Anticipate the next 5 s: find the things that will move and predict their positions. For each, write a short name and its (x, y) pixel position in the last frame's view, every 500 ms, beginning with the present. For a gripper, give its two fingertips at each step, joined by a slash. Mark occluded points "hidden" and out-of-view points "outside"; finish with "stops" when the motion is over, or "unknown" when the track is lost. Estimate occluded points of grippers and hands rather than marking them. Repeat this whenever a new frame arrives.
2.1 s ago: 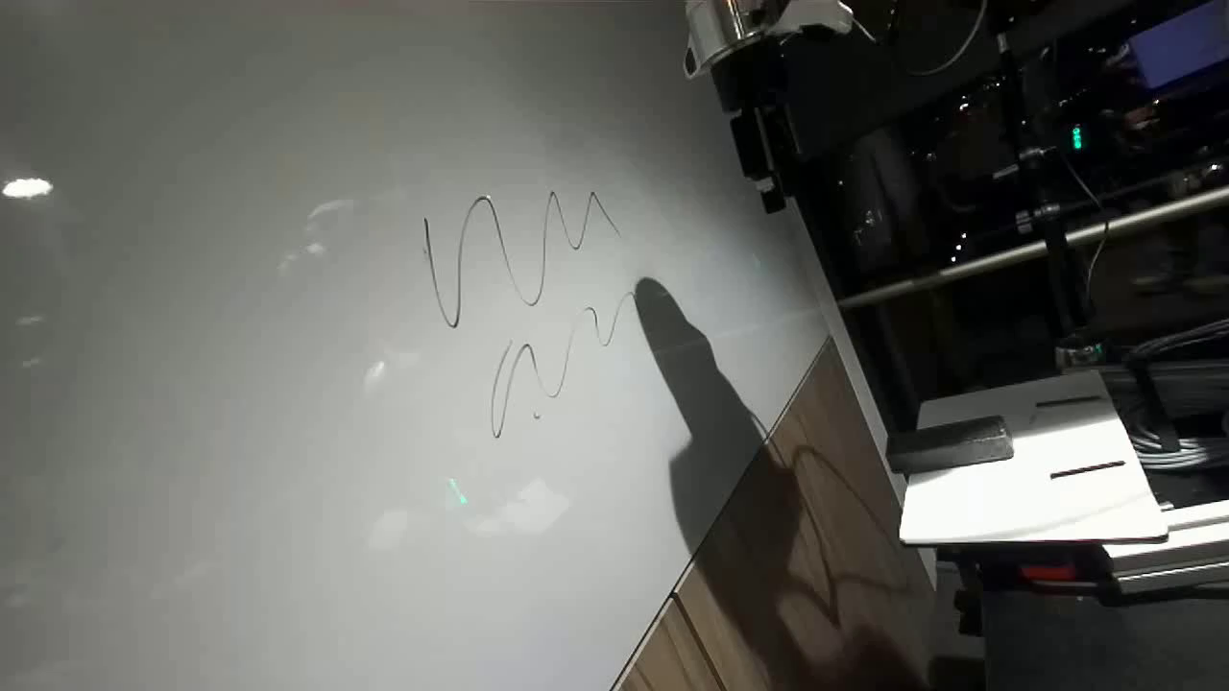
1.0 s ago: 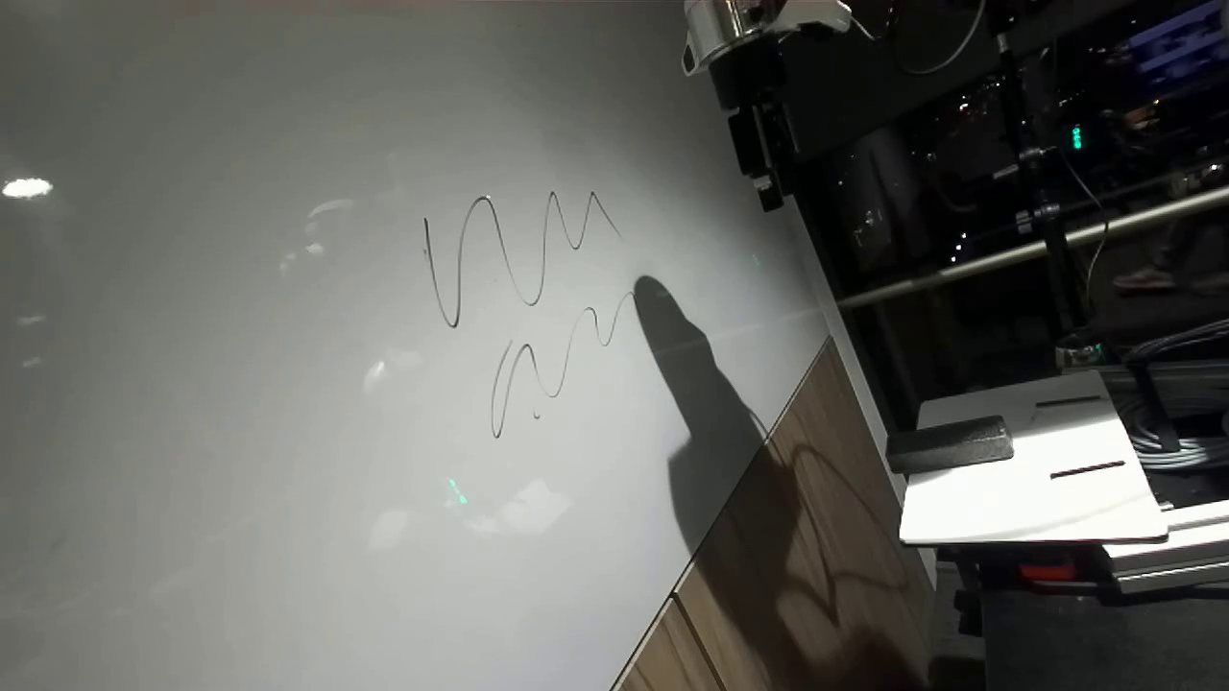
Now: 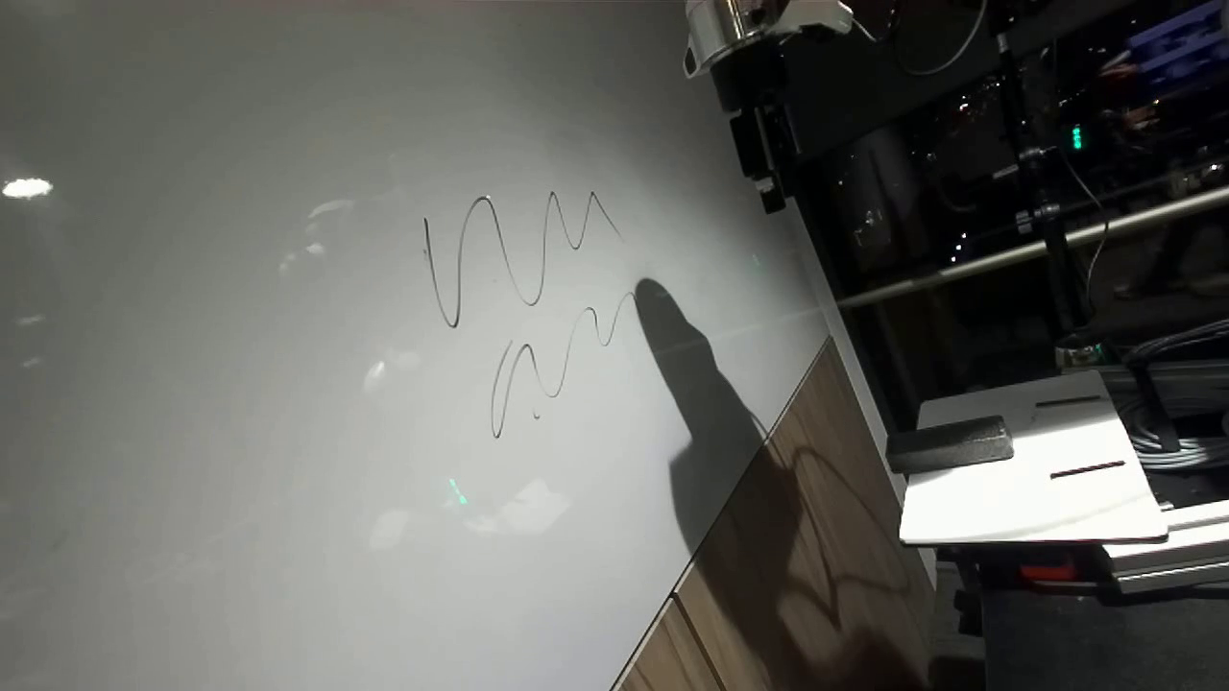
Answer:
black whiteboard eraser: (951, 445) (951, 445) (951, 445) (951, 445) (951, 445) (951, 445) (951, 445) (951, 445) (947, 444) (922, 437) (897, 430)
gripper: (796, 196)/(779, 211) (827, 229)/(819, 248) (874, 286)/(868, 314) (899, 335)/(892, 369) (932, 367)/(930, 405) (948, 399)/(948, 440) (952, 411)/(952, 453) (955, 416)/(956, 458) (956, 418)/(958, 460) (960, 435)/(963, 459) (937, 431)/(939, 454)

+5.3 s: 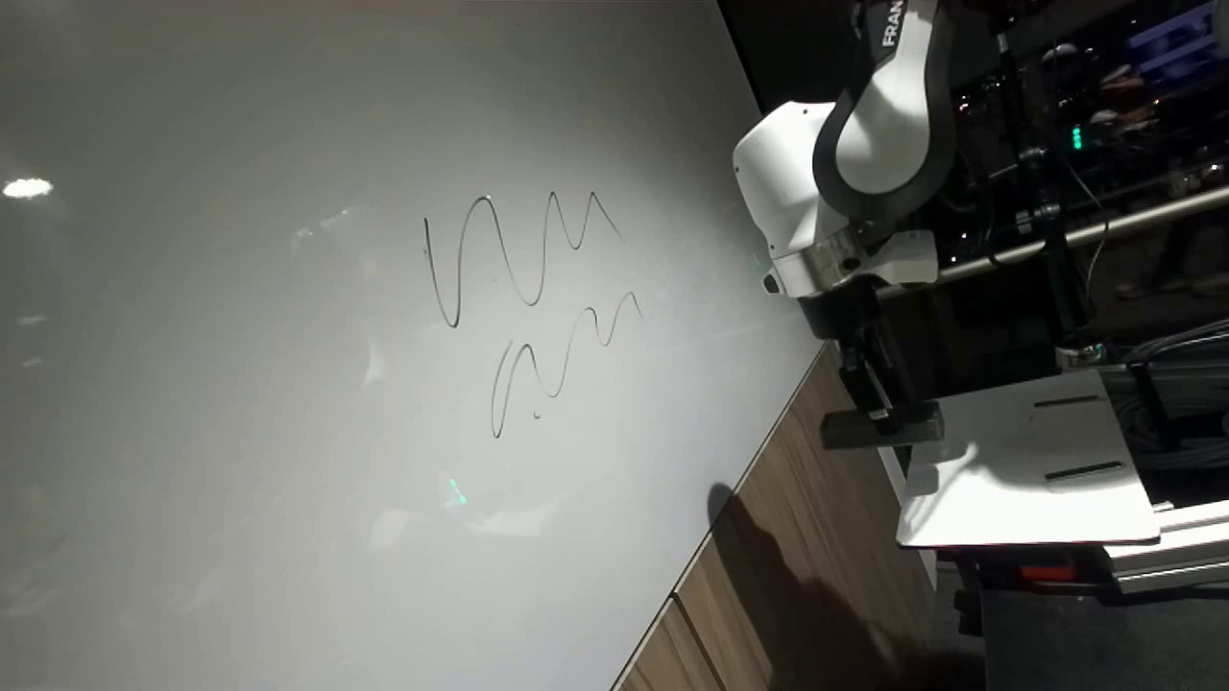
black whiteboard eraser: (883, 426) (798, 405) (713, 383) (633, 365) (620, 396) (603, 426) (579, 424) (547, 375) (515, 326) (509, 286) (516, 250)
gripper: (894, 413)/(893, 435) (823, 357)/(819, 374) (729, 336)/(720, 351) (652, 355)/(638, 375) (635, 381)/(621, 408) (632, 419)/(618, 450) (599, 427)/(580, 455) (568, 396)/(545, 421) (537, 328)/(511, 349) (529, 276)/(501, 294) (539, 251)/(511, 268)

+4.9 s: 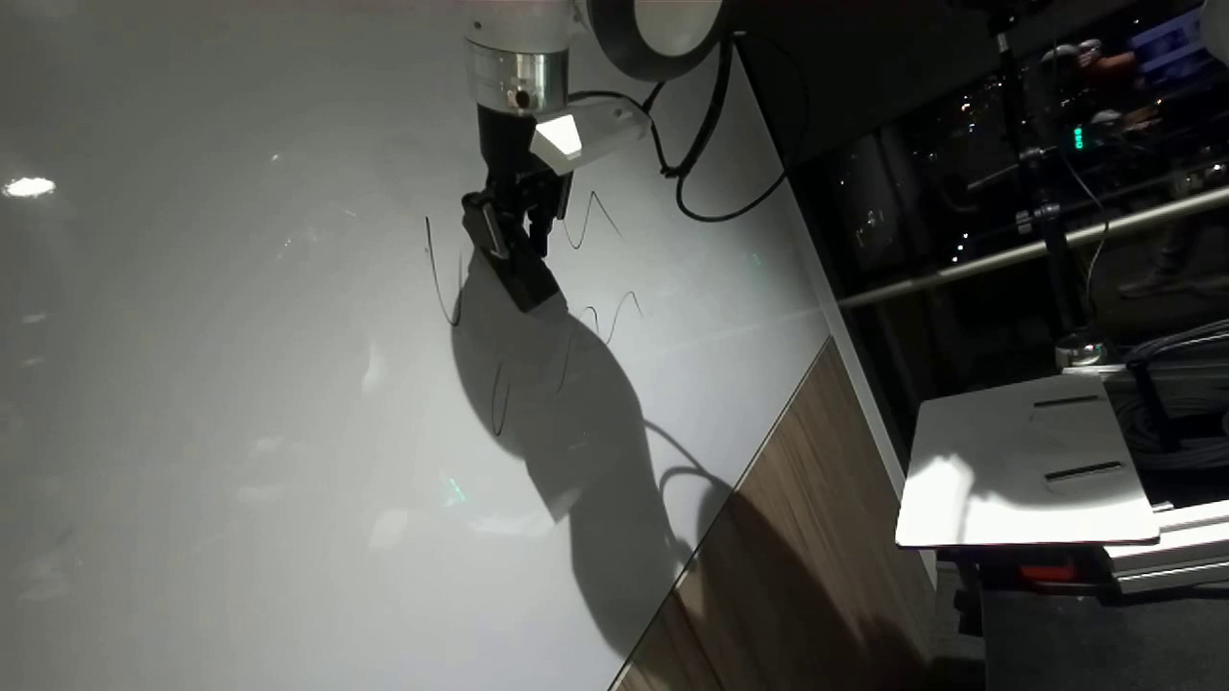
black whiteboard eraser: (511, 253) (548, 228) (603, 198) (650, 178) (642, 190) (621, 209) (620, 236) (628, 268) (634, 296) (588, 312) (551, 319)
gripper: (536, 254)/(509, 271) (568, 226)/(543, 243) (624, 193)/(603, 210) (676, 171)/(657, 188) (679, 175)/(659, 188) (635, 201)/(611, 207) (641, 243)/(620, 250) (643, 283)/(627, 295) (650, 295)/(636, 309) (605, 310)/(587, 324) (571, 316)/(550, 330)

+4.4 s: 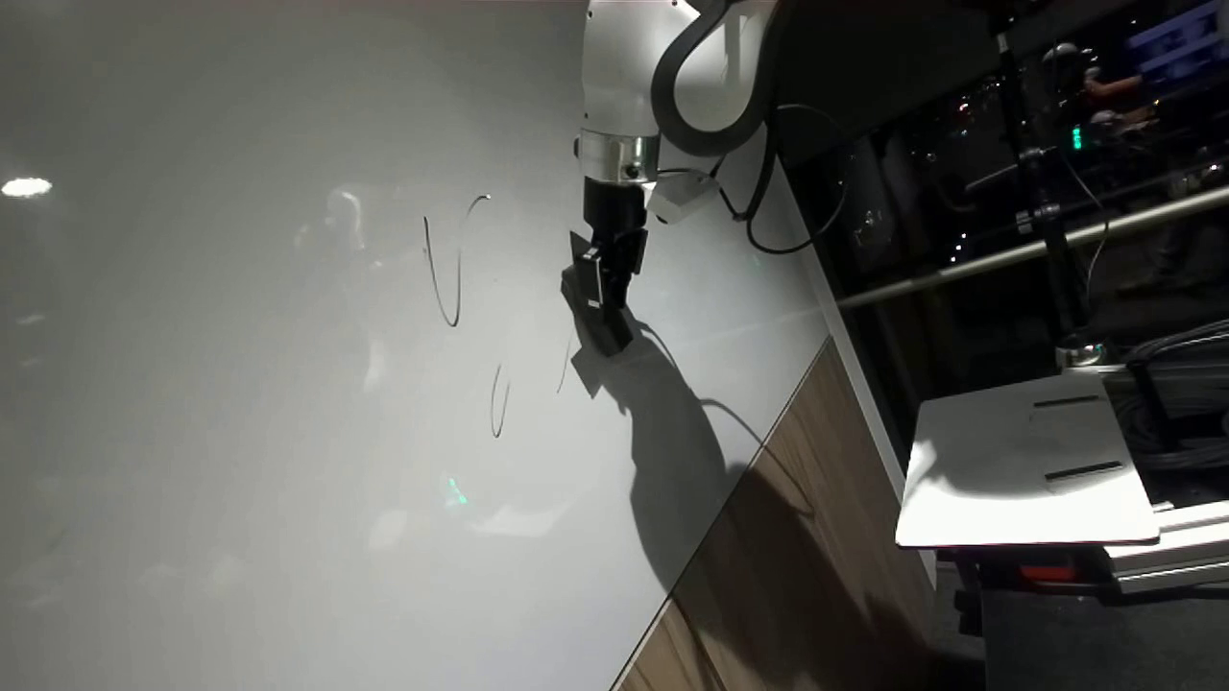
black whiteboard eraser: (597, 311) (552, 316) (563, 336) (595, 336) (617, 329) (639, 321) (644, 318) (595, 329) (531, 341) (482, 366) (450, 401)
gripper: (617, 308)/(601, 322) (573, 314)/(552, 328) (584, 332)/(564, 349) (614, 334)/(597, 352) (661, 317)/(645, 333) (684, 302)/(670, 318) (668, 318)/(652, 334) (620, 330)/(601, 346) (555, 332)/(532, 349) (504, 365)/(473, 386) (482, 398)/(446, 423)

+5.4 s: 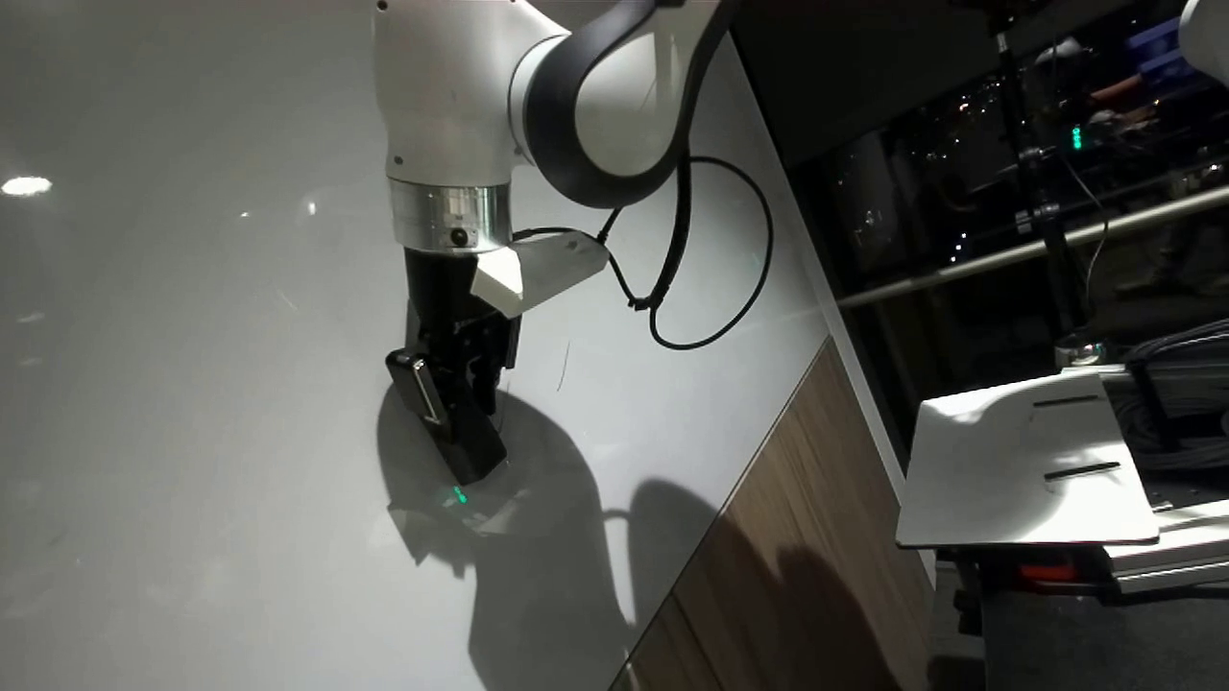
black whiteboard eraser: (446, 417) (513, 403) (579, 363) (604, 300) (525, 216) (454, 164) (428, 216) (420, 284) (421, 301) (436, 283) (475, 254)
gripper: (481, 410)/(447, 435) (539, 401)/(512, 426) (609, 359)/(590, 381) (638, 297)/(621, 315) (560, 198)/(535, 208) (486, 169)/(453, 175) (460, 218)/(426, 228) (455, 284)/(423, 301) (455, 311)/(426, 332) (464, 297)/(436, 317) (506, 245)/(479, 262)

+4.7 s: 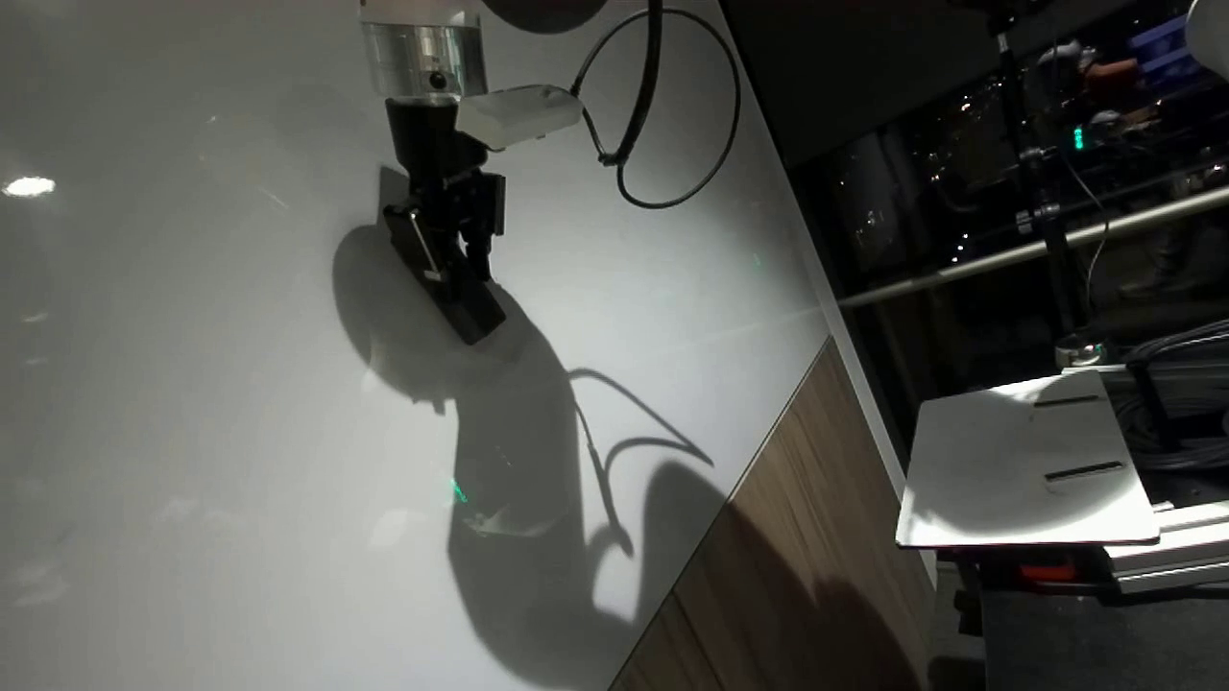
black whiteboard eraser: (444, 274) (502, 237) (561, 199) (665, 254) (777, 306) (890, 344) (928, 376) (924, 396) (926, 407) (934, 412) (939, 454)
gripper: (479, 278)/(450, 297) (533, 222)/(508, 237) (588, 197)/(568, 211) (670, 251)/(656, 268) (804, 291)/(799, 313) (920, 322)/(926, 347) (940, 355)/(947, 382) (937, 374)/(940, 402) (936, 390)/(936, 418) (947, 397)/(948, 426) (951, 393)/(952, 432)

